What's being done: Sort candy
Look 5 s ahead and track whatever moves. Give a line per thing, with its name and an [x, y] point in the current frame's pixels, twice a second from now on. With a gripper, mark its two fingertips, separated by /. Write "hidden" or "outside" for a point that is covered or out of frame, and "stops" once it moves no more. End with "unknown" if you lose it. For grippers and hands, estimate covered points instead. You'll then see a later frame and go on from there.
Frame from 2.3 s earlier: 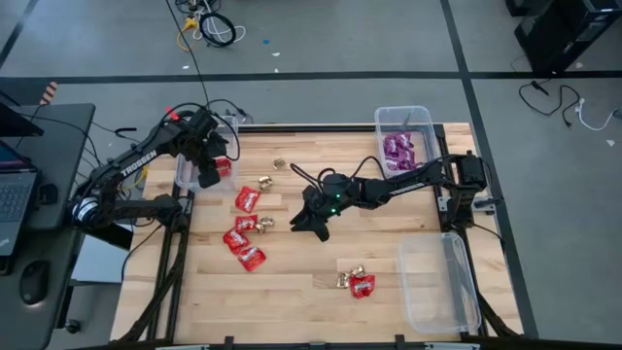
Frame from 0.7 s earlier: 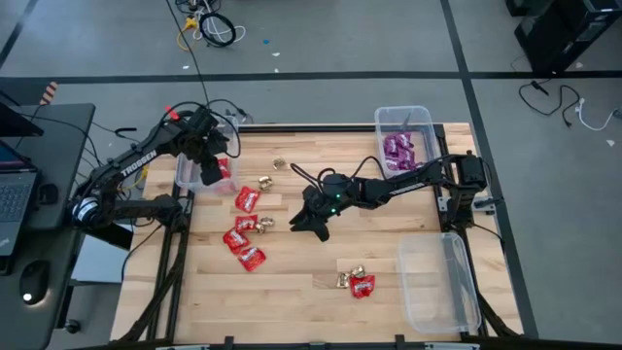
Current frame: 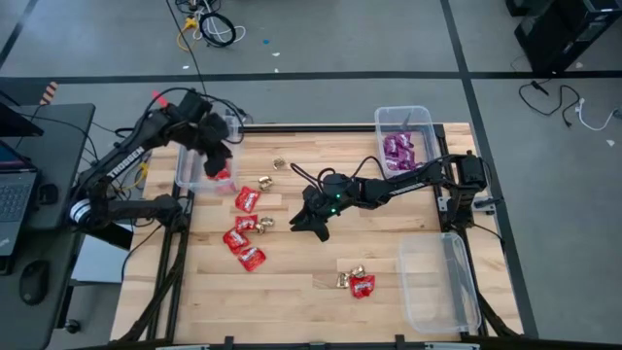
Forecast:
robot's left gripper: [230, 154]/[231, 157] [237, 192]/[236, 195] [237, 209]/[236, 214] [235, 237]/[235, 242] [226, 247]/[227, 251] [225, 238]/[227, 242] [221, 231]/[224, 234] [220, 231]/[224, 235] [221, 231]/[226, 235] stops
robot's right gripper: [291, 229]/[290, 224] [291, 230]/[290, 224] [290, 239]/[289, 231] stops

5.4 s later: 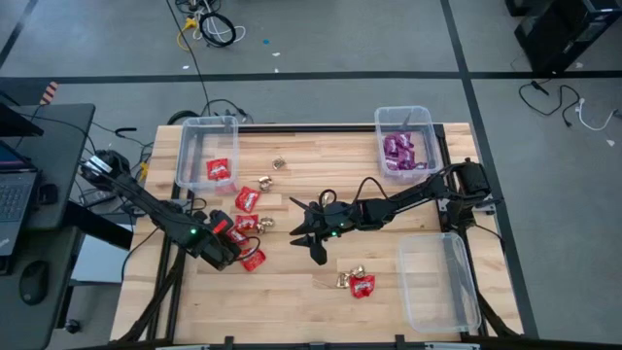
red candy packet: [236, 238] [238, 237] [239, 236] [239, 236] [241, 236] [248, 231] [272, 225] [283, 229] [286, 230] [285, 231] [286, 235]
robot's left gripper: [224, 234]/[229, 238] [226, 233]/[230, 238] [227, 233]/[231, 236] [229, 234]/[229, 234] [236, 233]/[236, 233] [247, 227]/[247, 227] [266, 223]/[266, 223] [273, 225]/[273, 225] [277, 227]/[277, 227] [275, 226]/[276, 227] [266, 221]/[268, 231]

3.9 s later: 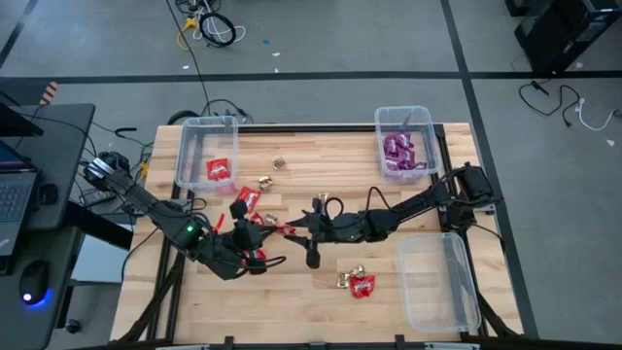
red candy packet: [286, 229] [285, 231] [286, 234] [287, 237] [288, 237] [288, 237] [288, 236] [288, 236] [288, 236] [257, 188] [221, 150]
robot's left gripper: [277, 227]/[277, 227] [276, 226]/[276, 227] [269, 224]/[270, 232] [272, 234]/[273, 244] [285, 233]/[285, 243] [284, 224]/[285, 235] [288, 228]/[289, 238] [288, 231]/[289, 239] [286, 233]/[286, 235] [260, 191]/[261, 192] [215, 146]/[216, 147]
robot's right gripper: [284, 236]/[286, 226] [285, 233]/[285, 231] [286, 234]/[286, 232] [289, 239]/[289, 238] [290, 239]/[290, 238] [290, 239]/[290, 238] [290, 238]/[290, 237] [290, 239]/[290, 237] [298, 245]/[299, 235] stops

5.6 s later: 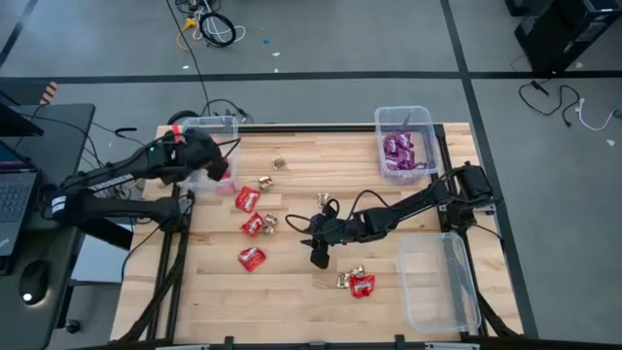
robot's left gripper: [204, 147]/[205, 148] [198, 162]/[199, 162] [197, 165]/[198, 166] [196, 164]/[200, 167] [205, 151]/[209, 155] [240, 179]/[242, 184] [238, 214]/[238, 219] [237, 234]/[238, 239] [242, 224]/[243, 229] stops
robot's right gripper: [301, 242]/[303, 233] [301, 242]/[303, 233] [300, 241]/[302, 232] [300, 235]/[302, 227] [297, 230]/[300, 222] stops

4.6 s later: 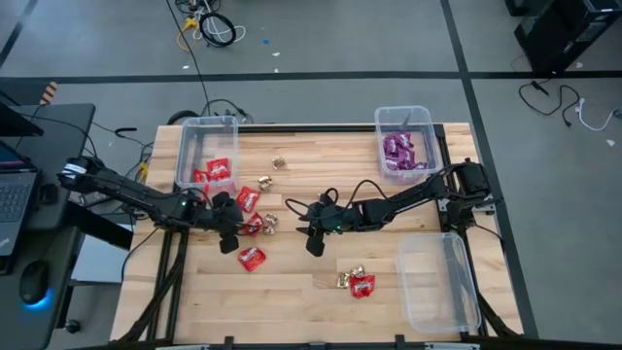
red candy packet: [253, 225] [253, 225] [255, 225] [257, 225] [262, 225] [273, 225] [262, 189] [231, 151] [215, 135] [213, 133] [214, 139]
robot's left gripper: [244, 221]/[245, 228] [245, 221]/[247, 232] [245, 221]/[247, 231] [246, 226]/[246, 227] [253, 228]/[253, 228] [265, 225]/[265, 225] [253, 191]/[253, 191] [220, 154]/[220, 154] [206, 142]/[206, 142] stops

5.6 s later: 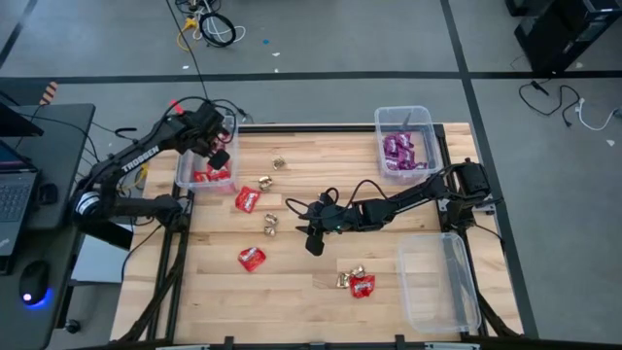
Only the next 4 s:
red candy packet: [215, 150] [215, 152] [209, 161] [208, 163] [208, 163] hidden [208, 163] stops
robot's left gripper: [208, 147]/[208, 147] [210, 145]/[210, 145] [211, 142]/[211, 143] [211, 142]/[212, 143] [227, 131]/[228, 132] [246, 165]/[247, 167] [249, 223]/[249, 224] [235, 250]/[235, 251] [242, 253]/[242, 255]

